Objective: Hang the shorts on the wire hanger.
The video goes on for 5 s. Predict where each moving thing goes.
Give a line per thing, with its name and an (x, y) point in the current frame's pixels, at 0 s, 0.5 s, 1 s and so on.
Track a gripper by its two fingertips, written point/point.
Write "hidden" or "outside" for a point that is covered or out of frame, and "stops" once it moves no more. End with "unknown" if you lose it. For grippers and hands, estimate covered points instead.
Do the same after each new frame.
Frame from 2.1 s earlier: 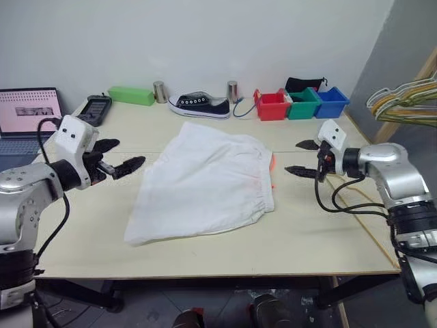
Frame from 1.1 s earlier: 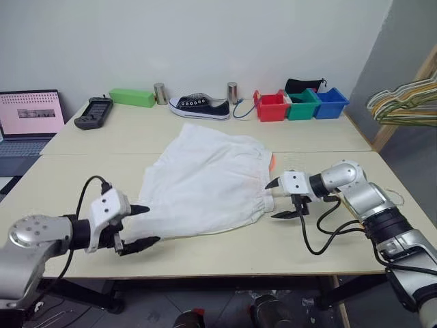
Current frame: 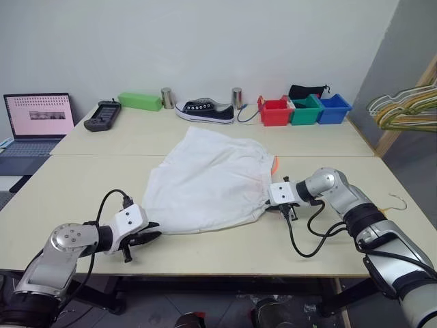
white shorts: (207, 184) (209, 191) (213, 201) (212, 209) (197, 214) (187, 217) (184, 218) (189, 217) (189, 218) (193, 219) (196, 216)
yellow wire hanger: (367, 219) (371, 221) (375, 224) (375, 223) (353, 207) (339, 200) (335, 200) (339, 201) (312, 140) (239, 141) (232, 146)
left gripper: (160, 225)/(162, 232) (161, 223)/(163, 238) (165, 222)/(164, 247) (182, 216)/(180, 249) (246, 190)/(250, 225) (269, 184)/(275, 220) (265, 186)/(272, 220) (259, 184)/(267, 218) (232, 136)/(244, 165) (202, 133)/(210, 158) (201, 151)/(206, 169)
right gripper: (265, 203)/(266, 209) (269, 207)/(272, 222) (272, 212)/(281, 239) (286, 214)/(295, 248) (340, 203)/(333, 228) (370, 206)/(356, 225) (368, 216)/(355, 226) (362, 223)/(360, 227) (348, 164)/(346, 168) (276, 127)/(275, 131) (267, 129)/(266, 132)

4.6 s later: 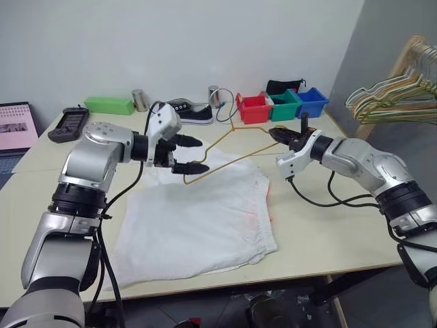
yellow wire hanger: (234, 146) (232, 146) (229, 146) (229, 146) (232, 148) (229, 146) (227, 145) (227, 147) (229, 152) (236, 158) (240, 159)
left gripper: (203, 143)/(210, 168) (200, 153)/(205, 170) (198, 162)/(201, 171) (196, 164)/(199, 174) (193, 156)/(201, 181) (195, 164)/(200, 180) (198, 171)/(199, 178) (192, 169)/(193, 173) (186, 162)/(187, 166) (193, 157)/(193, 161) (199, 156)/(199, 160)
right gripper: (269, 130)/(268, 133) (266, 129)/(265, 132) (263, 128)/(263, 130) (262, 128)/(262, 131) (265, 131)/(264, 133) (263, 128)/(263, 131) (262, 126)/(261, 129) (261, 134)/(262, 144) (267, 138)/(268, 162) (276, 141)/(275, 167) (277, 152)/(277, 164)

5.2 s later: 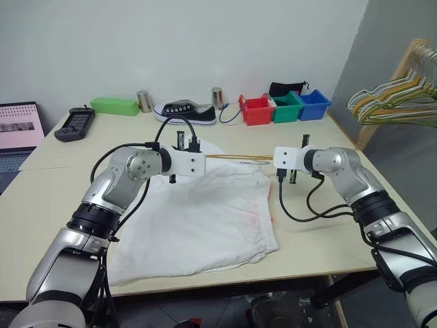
white shorts: (196, 215) (196, 215) (203, 213) (209, 210) (207, 211) (210, 212) (214, 212) (215, 212) (216, 211) (217, 211) (212, 209)
yellow wire hanger: (240, 159) (247, 160) (290, 170) (328, 219) (336, 248) (332, 243) (342, 252) (336, 248) (320, 233) (305, 218) (284, 194)
left gripper: (199, 155)/(199, 159) (202, 134)/(206, 156) (199, 154)/(211, 182) (210, 186)/(229, 215) (222, 208)/(237, 241) (222, 205)/(237, 237) (222, 207)/(237, 238) (222, 207)/(236, 239) (221, 207)/(235, 239) (220, 206)/(234, 239) (212, 188)/(225, 220)
right gripper: (277, 156)/(277, 161) (279, 174)/(278, 178) (307, 209)/(306, 212) (342, 272)/(341, 276) (351, 309)/(350, 313) (342, 302)/(341, 306) (354, 312)/(353, 316) (348, 307)/(347, 311) (326, 286)/(325, 290) (304, 265)/(304, 268) (289, 232)/(288, 235)

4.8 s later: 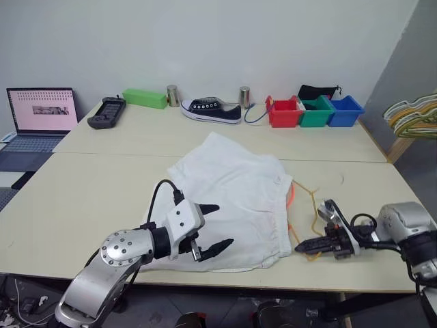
white shorts: (216, 210) (206, 207) (198, 204) (189, 208) (184, 210) (183, 210) (183, 211) (180, 215) (177, 217) (180, 218) (182, 218)
yellow wire hanger: (297, 204) (264, 179) (234, 158) (223, 155) (216, 155) (215, 160) (215, 168) (211, 169) (204, 162) (205, 166) (206, 170)
left gripper: (220, 207)/(234, 239) (201, 158)/(213, 191) (187, 122)/(195, 154) (190, 132)/(193, 163) (189, 142)/(190, 166) (184, 151)/(184, 163) (181, 162)/(181, 168) (177, 171)/(177, 175) (171, 171)/(171, 175) (172, 176)/(173, 180) (174, 181)/(175, 185)
right gripper: (295, 247)/(294, 250) (279, 208)/(278, 211) (266, 176)/(264, 179) (259, 170)/(258, 173) (255, 167)/(254, 171) (256, 170)/(255, 174) (261, 169)/(257, 180) (267, 177)/(257, 196) (266, 194)/(254, 206) (261, 190)/(254, 198) (256, 185)/(253, 190)

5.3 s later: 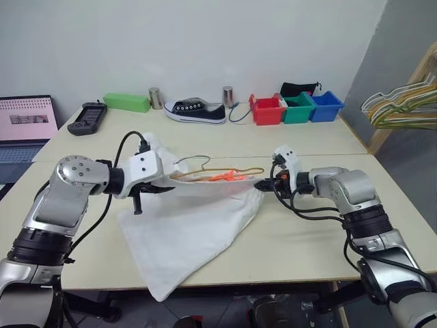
white shorts: (183, 219) (196, 217) (201, 213) (234, 195) (233, 195) (232, 196) (232, 196) (233, 195) (261, 187) (304, 175) (348, 162)
yellow wire hanger: (207, 173) (204, 177) (198, 180) (210, 165) (216, 169) (222, 172) (225, 171) (228, 169) (268, 157) (333, 139) (398, 122)
left gripper: (174, 184)/(175, 188) (173, 189)/(174, 193) (164, 191)/(165, 195) (184, 176)/(184, 180) (186, 177)/(187, 181) (188, 177)/(189, 182) (190, 171)/(193, 181) (194, 157)/(201, 178) (223, 144)/(233, 170) (268, 127)/(283, 157) (313, 111)/(333, 143)
right gripper: (255, 184)/(254, 187) (262, 176)/(262, 178) (261, 165)/(260, 167) (238, 157)/(236, 161) (248, 155)/(247, 165) (258, 153)/(258, 170) (263, 156)/(263, 170) (265, 163)/(265, 168) (294, 161)/(293, 165) (342, 156)/(341, 159) (390, 150)/(388, 154)

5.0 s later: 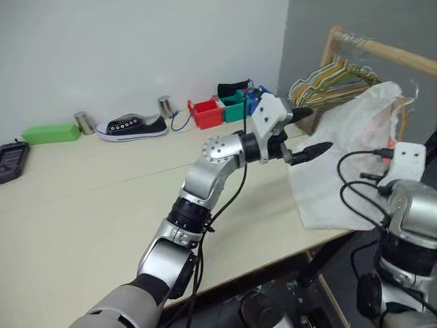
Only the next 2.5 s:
white shorts: (348, 162) (377, 158) (377, 163) (375, 169) (372, 172) (365, 178)
yellow wire hanger: (398, 122) (423, 115) (423, 118) (423, 124) (418, 125) (420, 127)
left gripper: (313, 111)/(333, 143) (325, 105)/(346, 140) (322, 104)/(343, 138) (316, 106)/(337, 140) (282, 116)/(302, 146) (234, 119)/(256, 142)
right gripper: (390, 150)/(388, 154) (412, 142)/(410, 146) (411, 144)/(409, 148) (413, 137)/(400, 144) (410, 117)/(378, 116) (380, 109)/(337, 109)

